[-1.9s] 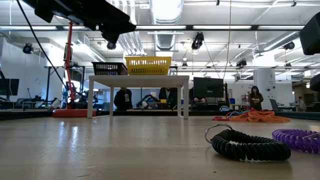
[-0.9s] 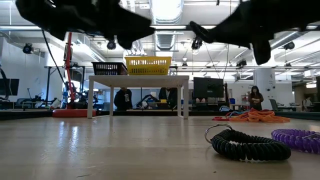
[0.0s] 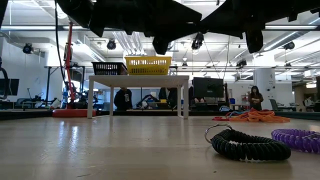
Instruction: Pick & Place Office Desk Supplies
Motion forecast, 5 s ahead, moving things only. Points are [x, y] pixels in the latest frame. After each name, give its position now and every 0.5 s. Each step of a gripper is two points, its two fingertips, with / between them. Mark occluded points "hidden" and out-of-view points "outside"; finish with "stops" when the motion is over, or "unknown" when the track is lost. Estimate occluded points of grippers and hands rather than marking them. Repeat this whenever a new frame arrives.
black coiled wrist keychain: [197, 26] [193, 33] [136, 22] [113, 39] [113, 64] [113, 69] hidden hidden hidden hidden hidden
robot's left gripper: [200, 29]/[201, 18] [190, 28]/[190, 26] [133, 3]/[133, 3] [115, 46]/[116, 46] [115, 63]/[117, 62] [115, 63]/[121, 60] [119, 38]/[123, 33] [127, 18]/[123, 12] [125, 27]/[123, 20] stops
robot's right gripper: [199, 28]/[199, 28] [197, 27]/[200, 34] [201, 37]/[208, 45] [199, 40]/[205, 47] [196, 43]/[203, 49] [196, 43]/[203, 49] [199, 29]/[204, 39] [250, 77]/[257, 83] [239, 106]/[242, 107] [235, 106]/[235, 106] [229, 101]/[229, 102]

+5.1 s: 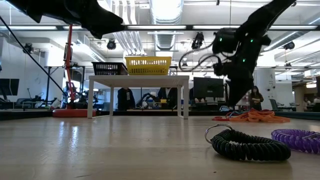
blue rubber band: [239, 114] [239, 114] [221, 78] [202, 44] [197, 9] [190, 7] [193, 10] [193, 12] [204, 37] [214, 62] [210, 124]
robot's left gripper: [125, 29]/[123, 22] [124, 31]/[122, 25] [125, 33]/[123, 26] [142, 21]/[138, 13] [158, 15]/[154, 6] [163, 8]/outside [187, 10]/outside [196, 2]/outside [195, 1]/[195, 1] [181, 50]/[181, 50] [161, 83]/[161, 83]
robot's right gripper: [230, 107]/[231, 107] [235, 118]/[235, 118] [219, 79]/[219, 79] [200, 37]/[200, 37] outside outside outside [193, 2]/[193, 2] [193, 2]/[193, 2] [202, 37]/[203, 40] [213, 94]/[213, 95]

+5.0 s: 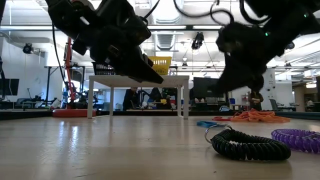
robot's left gripper: [161, 83]/[161, 83] [196, 97]/[195, 95] [227, 102]/[225, 100] [224, 114]/[217, 117] [218, 128]/[216, 130] [213, 95]/[213, 95] outside outside [146, 9]/[146, 9] [151, 42]/[151, 42] [155, 59]/[156, 58]
robot's right gripper: [213, 94]/[213, 95] [244, 112]/[245, 113] [266, 108]/[267, 109] [262, 105]/[263, 106] [260, 103]/[260, 104] [260, 103]/[260, 104] [244, 93]/[245, 93] [226, 101]/[227, 102] [216, 86]/[217, 87] [208, 79]/[208, 80] [206, 81]/[206, 81]

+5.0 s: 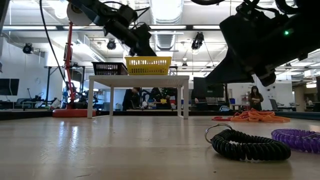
purple coiled wrist keychain: [301, 141] [301, 141] [301, 141] [301, 141] [300, 141] [247, 116] [208, 86] [200, 61] [192, 37] [192, 40] [194, 34]
robot's left gripper: [155, 59]/[156, 58] [148, 51]/[150, 49] [144, 44]/[147, 41] [134, 20]/[130, 14] [128, 24]/[124, 18] [130, 23]/[125, 18] [142, 34]/[138, 29] [166, 36]/[165, 28] [186, 38]/[186, 26] [186, 40]/[188, 32] [188, 30]/[189, 28]
robot's right gripper: [206, 81]/[206, 81] [205, 74]/[205, 74] [207, 85]/[208, 86] [241, 90]/[231, 100] [294, 133]/[268, 136] [277, 139]/[275, 139] [189, 72]/[189, 72] [189, 38]/[189, 38] [191, 43]/[191, 43] stops

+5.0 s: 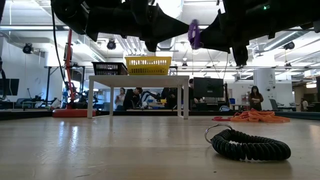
purple coiled wrist keychain: [194, 34] [192, 72] [197, 125] [197, 125] [198, 125] [198, 126] [198, 124] [185, 76] [133, 37] hidden hidden
robot's left gripper: [188, 30]/[189, 28] [181, 31]/[181, 31] [164, 59]/[163, 58] [185, 110]/[185, 106] [186, 127]/[189, 126] [195, 121]/[197, 120] [194, 131]/[195, 132] [191, 60]/[191, 60] [133, 34]/[133, 35] [115, 64]/[118, 64] [118, 53]/[122, 51]
robot's right gripper: [191, 44]/[191, 44] [195, 62]/[197, 67] [206, 71]/[209, 80] [230, 68]/[234, 76] [231, 66]/[234, 73] [231, 66]/[234, 73] [231, 67]/[234, 73] [230, 66]/[234, 72] [225, 67]/[229, 72] [223, 68]/[227, 72] [223, 64]/[226, 68]

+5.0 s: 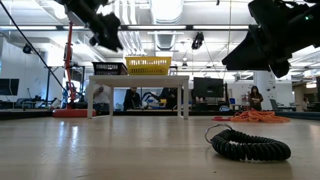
red rubber band: [251, 113] [251, 113] [251, 113] [251, 113] [251, 113] [247, 111] [241, 112] stops
robot's left gripper: [118, 53]/[122, 51] [142, 21]/[142, 17] [144, 22]/[143, 16] [144, 25]/[144, 19] [144, 25]/[144, 19] [144, 25]/[144, 19] [144, 25]/[144, 19] [144, 25]/[144, 19] [142, 29]/[142, 24] [142, 29]/[142, 24] [141, 32]/[140, 27]
robot's right gripper: [223, 64]/[226, 68] [250, 88]/[255, 91] [282, 97]/[293, 99] [275, 102]/[283, 103] [256, 111]/[262, 110] [242, 98]/[242, 98] [225, 52]/[225, 52] [200, 59]/[200, 59] [250, 82]/[251, 82] [260, 116]/[266, 115] [247, 113]/[247, 113]

